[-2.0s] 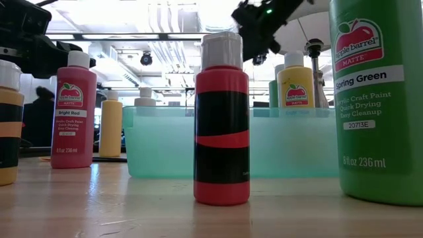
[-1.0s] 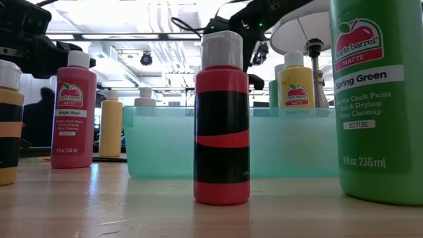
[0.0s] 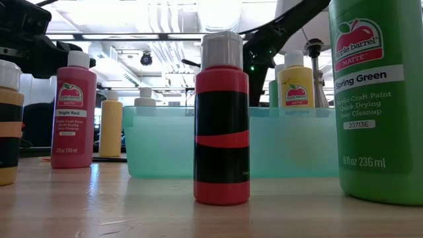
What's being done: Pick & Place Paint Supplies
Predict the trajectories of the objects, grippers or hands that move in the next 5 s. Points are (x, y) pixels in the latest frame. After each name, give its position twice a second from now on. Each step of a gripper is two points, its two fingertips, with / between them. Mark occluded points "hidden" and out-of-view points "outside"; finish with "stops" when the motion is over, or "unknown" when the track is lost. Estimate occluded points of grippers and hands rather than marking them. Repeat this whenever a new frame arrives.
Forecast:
robot's right gripper: (229, 142)/(241, 142) (228, 145)/(240, 146) (229, 148)/(241, 150) (232, 154)/(242, 155) (229, 164)/(239, 164) (231, 163)/(240, 163) (235, 164)/(240, 164) (238, 164)/(238, 164) (239, 154)/(240, 154) (221, 89)/(221, 90) outside

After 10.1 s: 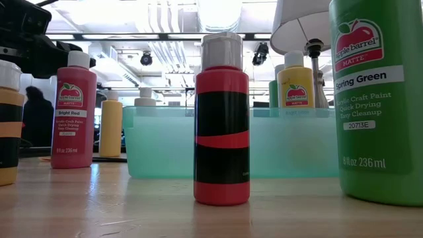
robot's left gripper: (93, 71)/(91, 71) (93, 71)/(91, 71) (93, 71)/(91, 71) (93, 72)/(91, 71) (93, 72)/(91, 72) (93, 73)/(91, 73) (93, 73)/(91, 73) (93, 73)/(91, 73) (94, 67)/(92, 67) (99, 28)/(97, 26) (103, 11)/outside
robot's right gripper: outside outside outside outside outside/(327, 5) (342, 21)/(341, 21) (361, 11)/(361, 12) stops

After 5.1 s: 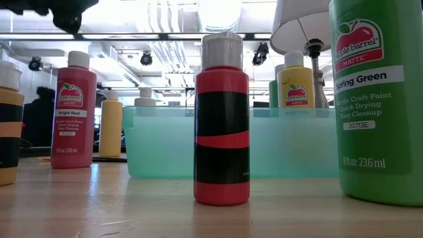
Bright Red paint bottle: (74, 112) (74, 112) (74, 112) (74, 112) (75, 112) (91, 77) (138, 40) (203, 27) (254, 38) (274, 59) (293, 68)
robot's left gripper: (105, 5)/outside (92, 40)/(73, 26) (89, 54)/(71, 42) (91, 67)/(73, 57) (92, 68)/(80, 61) (103, 39)/(93, 31) outside outside outside (270, 20)/(270, 9) (287, 26)/(288, 14)

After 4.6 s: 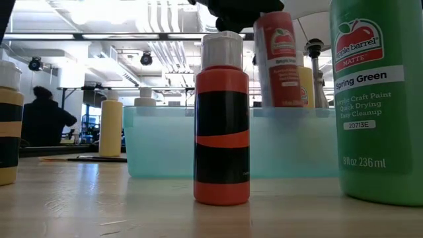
Bright Red paint bottle: (279, 64) (298, 70) (301, 87) (309, 89) (314, 100) (317, 106) stops
robot's left gripper: (275, 20)/(276, 9) (288, 24)/(289, 12) (291, 40)/(293, 30) (296, 43)/(298, 33) (303, 54)/(305, 44) (301, 48)/(303, 37) outside outside (200, 32)/(203, 31) (213, 87)/(217, 85) (214, 112)/(212, 114)

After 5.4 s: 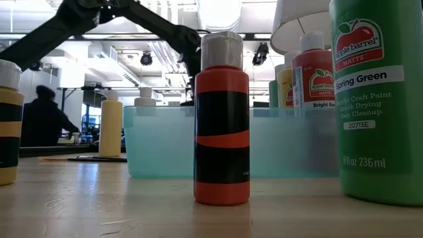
robot's left gripper: (209, 124)/(205, 127) (214, 138)/(211, 140) (216, 142)/(212, 144) (217, 144)/(211, 147) (218, 147)/(212, 150) (216, 151)/(211, 154) (217, 151)/(212, 153) (218, 149)/(213, 152) (218, 150)/(214, 153) stops

